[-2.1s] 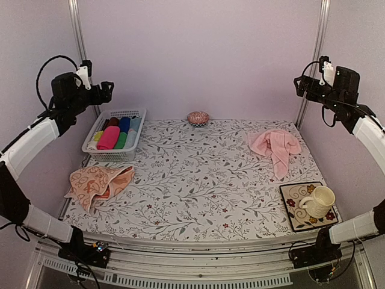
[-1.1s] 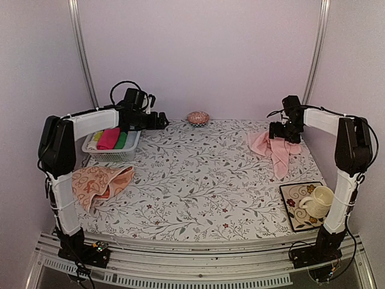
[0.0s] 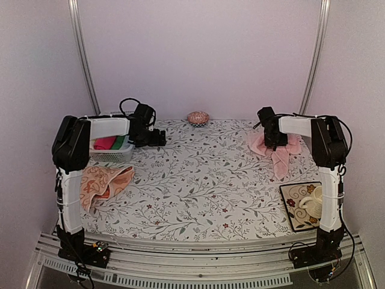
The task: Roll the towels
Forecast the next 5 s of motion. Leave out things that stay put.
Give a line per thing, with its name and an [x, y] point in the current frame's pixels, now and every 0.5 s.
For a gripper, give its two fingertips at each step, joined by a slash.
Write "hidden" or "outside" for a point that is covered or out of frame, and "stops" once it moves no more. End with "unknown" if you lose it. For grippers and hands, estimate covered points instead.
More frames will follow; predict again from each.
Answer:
pink towel: [276, 148] [276, 144] [261, 132] [241, 131] [240, 132] [238, 138] [238, 141] [232, 148] [225, 157] [224, 161] [224, 165]
robot's left gripper: [146, 144]/[164, 142] [143, 145]/[161, 143] [157, 125]/[174, 124] [174, 119]/[186, 120] [200, 120]/[209, 126] [210, 117]/[221, 124] [213, 98]/[221, 106] [222, 136]/[231, 139] [194, 98]/[206, 99] [197, 107]/[212, 105] [193, 123]/[209, 120]
robot's right gripper: [277, 142]/[284, 142] [284, 131]/[285, 131] [264, 97]/[264, 96] [237, 81]/[237, 81] [246, 78]/[246, 78] [246, 87]/[246, 87] [244, 100]/[244, 100] [246, 106]/[246, 106] [223, 113]/[223, 113] [209, 129]/[209, 129] [208, 133]/[208, 133]

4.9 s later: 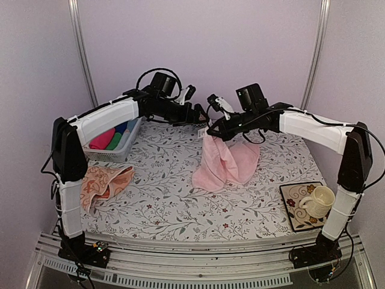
pink towel: [224, 165] [224, 166] [224, 166] [224, 167] [224, 167] [218, 161] [214, 158] [216, 161] stops
robot's left gripper: [193, 122]/[209, 120] [196, 121]/[210, 119] [197, 130]/[210, 129] [200, 133]/[208, 132] [202, 133]/[203, 133] [180, 117]/[180, 117] [183, 122]/[183, 122] [188, 128]/[188, 128] [197, 129]/[197, 129] [195, 132]/[195, 132] [188, 127]/[197, 135]
robot's right gripper: [208, 132]/[208, 132] [205, 137]/[206, 137] [204, 139]/[204, 139] [204, 140]/[204, 140] [200, 143]/[208, 137] [218, 139]/[230, 127] [207, 142]/[213, 128] [200, 138]/[200, 126] [193, 143]/[193, 138] [201, 144]/[201, 144] [203, 129]/[203, 129]

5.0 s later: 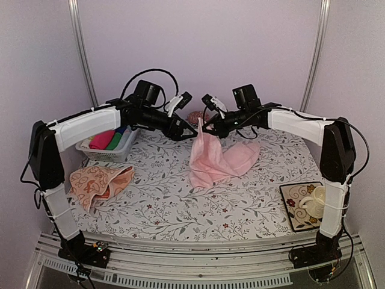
pink towel: [218, 160] [217, 160] [217, 160] [217, 161] [217, 161] [217, 160] [215, 160] [208, 161] [203, 163] [203, 159] [213, 133]
robot's left gripper: [188, 127]/[197, 135] [188, 108]/[203, 113] [190, 117]/[203, 121] [194, 129]/[203, 131] [194, 127]/[200, 128] [194, 122]/[198, 123] [193, 122]/[193, 122] [171, 121]/[172, 121] [171, 126]/[171, 126] [172, 125]/[172, 126] [164, 96]/[164, 96]
robot's right gripper: [203, 129]/[203, 129] [202, 134]/[202, 133] [203, 133]/[203, 133] [203, 134]/[203, 133] [203, 134]/[203, 133] [203, 135]/[203, 135] [203, 137]/[208, 132] [242, 121]/[254, 119] [255, 140]/[266, 143] [257, 148]/[260, 149] [275, 116]/[275, 116]

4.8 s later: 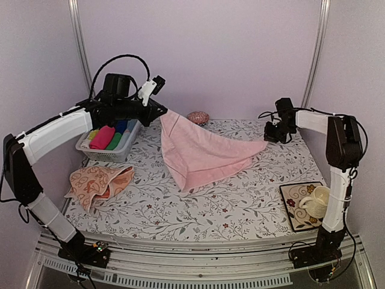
pink towel: [203, 152] [216, 124] [201, 143] [186, 162] [186, 163] [186, 163] [187, 163] [184, 163] stops
robot's left gripper: [166, 110]/[166, 110] [145, 86]/[145, 86] [143, 116]/[144, 116] [138, 118]/[138, 118] [141, 120]/[142, 120] [141, 118]/[141, 118] [145, 120]/[145, 120] [132, 117]/[133, 117] [133, 118]/[133, 118] stops
robot's right gripper: [266, 138]/[267, 138] [288, 89]/[288, 90] [239, 147]/[240, 147] [243, 145]/[244, 145] [243, 159]/[249, 160] [228, 144]/[242, 136] [252, 130]/[261, 114] [250, 146]/[254, 133] [240, 155]/[243, 144] [240, 156]/[243, 148] [243, 151]/[247, 144]

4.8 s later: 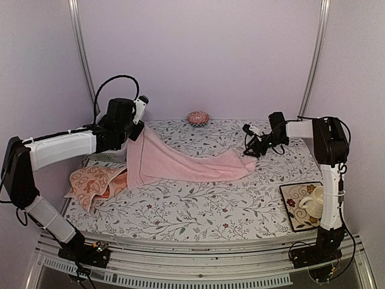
pink towel: [183, 164] [183, 164] [183, 164] [182, 164] [182, 162] [182, 162] [182, 163] [185, 156] [194, 161] [198, 165] [198, 166]
robot's left gripper: [133, 119]/[133, 120] [134, 119]/[134, 120] [134, 121]/[134, 121] [132, 121]/[132, 121] [132, 117]/[132, 117] [131, 116]/[131, 116] [133, 117]/[133, 117] [141, 106]/[141, 107] [137, 123]/[138, 123] [137, 128]/[138, 128] [141, 131]/[141, 131]
robot's right gripper: [244, 153]/[248, 146] [238, 156]/[241, 149] [235, 159]/[238, 152] [232, 155]/[233, 154] [239, 142]/[239, 142] [226, 137]/[231, 133] [225, 150]/[227, 149] [249, 128]/[249, 128] [213, 182]/[215, 176] [218, 167]/[218, 156] [208, 173]/[205, 165]

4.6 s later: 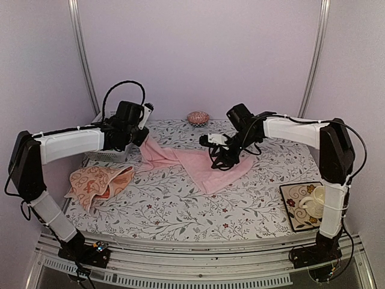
pink towel: [198, 166] [198, 166] [199, 166] [199, 166] [199, 166] [200, 166] [199, 164] [200, 164] [200, 163] [204, 134] [206, 126]
robot's left gripper: [138, 128]/[139, 129] [142, 133]/[143, 133] [144, 135]/[144, 136] [143, 137]/[143, 137] [142, 138]/[142, 138] [142, 138]/[142, 138] [141, 137]/[142, 137] [154, 141]/[154, 141] [156, 136]/[157, 136] [146, 96]/[146, 96] [140, 86]/[141, 86]
robot's right gripper: [213, 167]/[212, 156] [207, 178]/[205, 171] [205, 186]/[203, 180] [207, 186]/[205, 180] [206, 185]/[206, 184] [211, 173]/[211, 173] [229, 160]/[229, 160] [229, 161]/[229, 161] [230, 158]/[230, 158] [261, 102]/[261, 101] [282, 96]/[282, 96]

